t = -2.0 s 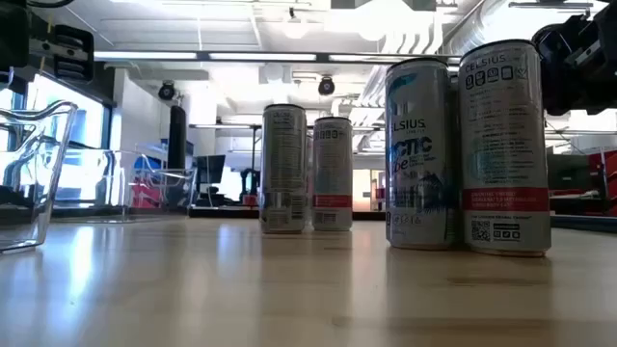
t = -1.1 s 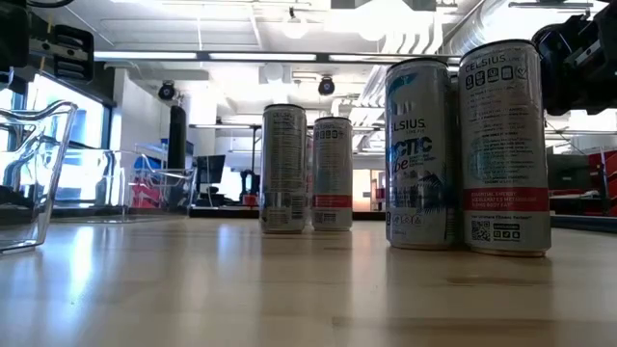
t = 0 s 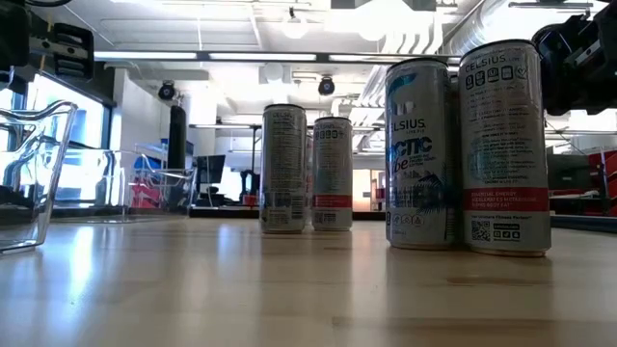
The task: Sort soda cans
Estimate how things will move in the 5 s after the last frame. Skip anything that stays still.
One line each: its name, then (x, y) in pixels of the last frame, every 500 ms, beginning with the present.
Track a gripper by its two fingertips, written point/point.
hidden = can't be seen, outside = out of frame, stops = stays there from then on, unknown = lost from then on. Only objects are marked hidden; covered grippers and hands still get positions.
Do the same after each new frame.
robot's left gripper: outside outside outside outside outside outside outside outside (122, 6)/(122, 6) stops
robot's right gripper: (480, 93)/(480, 93) (480, 93)/(480, 93) (491, 16)/(491, 16) outside outside outside outside (519, 8)/(503, 45) (504, 17)/(507, 70) (495, 65)/(509, 103) (495, 63)/(512, 95)

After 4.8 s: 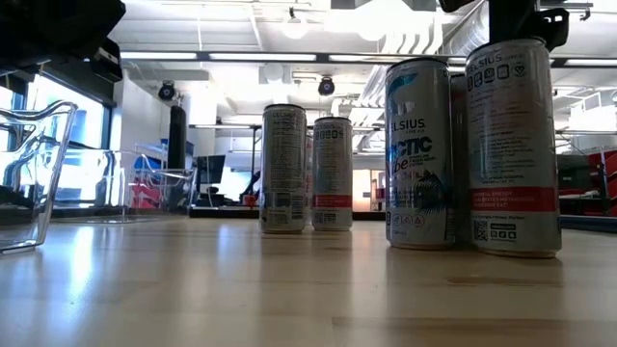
white Celsius can with red band: (513, 148) (507, 151) (514, 153) (521, 154) (528, 155) (516, 134) (504, 114) (496, 101) hidden hidden hidden
robot's right gripper: (498, 72)/(513, 104) (494, 58)/(511, 91) (517, 73)/(532, 94) (496, 49)/(506, 72) (505, 61)/(512, 84) (524, 95)/(526, 106) (554, 71)/(558, 76) (461, 48)/(476, 52) (431, 106)/(446, 106) (418, 154)/(432, 153) (408, 161)/(424, 161)

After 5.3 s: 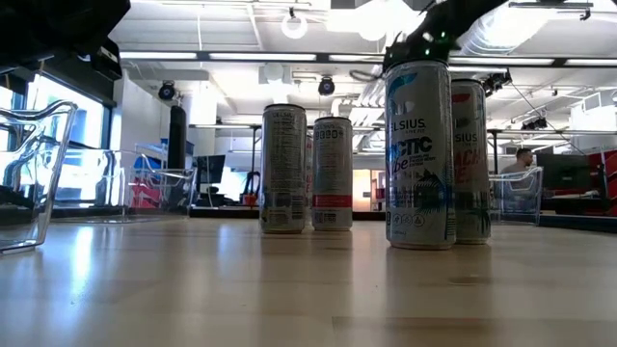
Celsius Peach Vibe can: (463, 162) (463, 162) (463, 162) (463, 162) (437, 74) hidden hidden hidden hidden hidden hidden
robot's left gripper: (127, 2)/(127, 2) (127, 7)/(127, 7) (129, 7)/(129, 7) (131, 9)/(131, 9) (131, 9)/(131, 9) (132, 14)/(132, 14) stops
robot's right gripper: (406, 148)/(426, 149) (417, 76)/(431, 86) (449, 53)/(432, 81) (446, 111)/(430, 124) (421, 49)/(418, 60) (422, 65)/(434, 64) (415, 139)/(428, 140) (414, 153)/(428, 154) (407, 154)/(423, 155) stops

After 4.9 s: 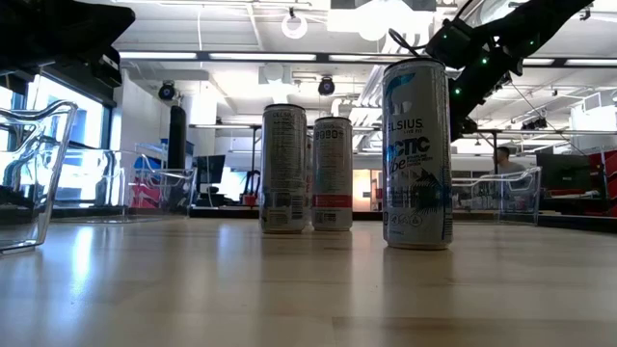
blue and white Celsius Arctic Vibe can: (417, 154) (417, 154) (417, 154) (417, 154) (415, 155) (410, 153) (336, 153) (250, 152) (241, 151) stops
robot's left gripper: (132, 15)/(132, 15) (132, 15)/(132, 15) (132, 15)/(132, 15) (132, 12)/(132, 12) (135, 12)/(135, 12) (135, 10)/(135, 10) outside outside outside outside (272, 19)/outside
robot's right gripper: (406, 151)/(422, 153) (404, 150)/(421, 151) (403, 117)/(420, 121) outside/(400, 29) (409, 39)/(391, 64) (397, 99)/(383, 115) (303, 88)/(308, 110) (217, 96)/(231, 114) (242, 4)/(257, 36) outside/(399, 17) outside/(404, 12)

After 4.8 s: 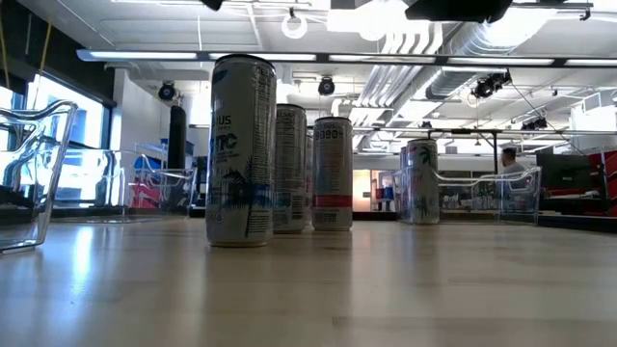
blue and white Celsius Arctic Vibe can: (241, 151) (241, 151) (234, 151) (229, 91) (229, 2) hidden hidden hidden hidden hidden hidden
robot's left gripper: outside (280, 64)/(240, 40) (273, 104)/(234, 85) (257, 57)/(235, 27) outside outside outside outside outside outside outside
robot's right gripper: outside/(405, 14) outside/(404, 12) outside/(404, 12) outside/(401, 13) outside/(382, 2) outside outside/(353, 6) outside/(353, 4) outside/(353, 3) outside/(352, 2) outside/(353, 7)

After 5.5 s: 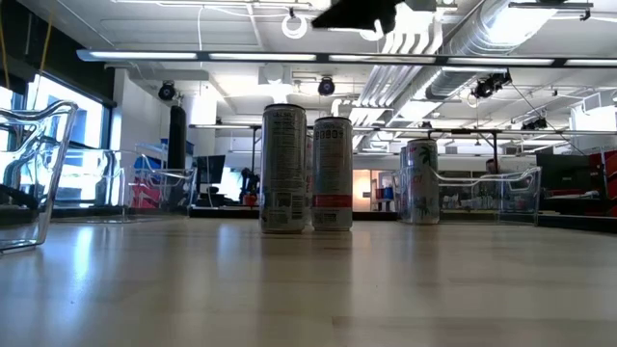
blue and white Celsius Arctic Vibe can: hidden hidden hidden hidden hidden hidden hidden (50, 0) (120, 76) (174, 131) (175, 129)
white Celsius can with nutrition label: (283, 169) (283, 169) (285, 169) (290, 169) (295, 168) stops
robot's right gripper: outside/(310, 29) (255, 94)/(284, 100) (258, 129)/(287, 132) (263, 145)/(290, 148) (242, 113)/(260, 117) outside outside outside (218, 5)/(222, 31) (188, 49)/(197, 78) (171, 23)/(183, 62)

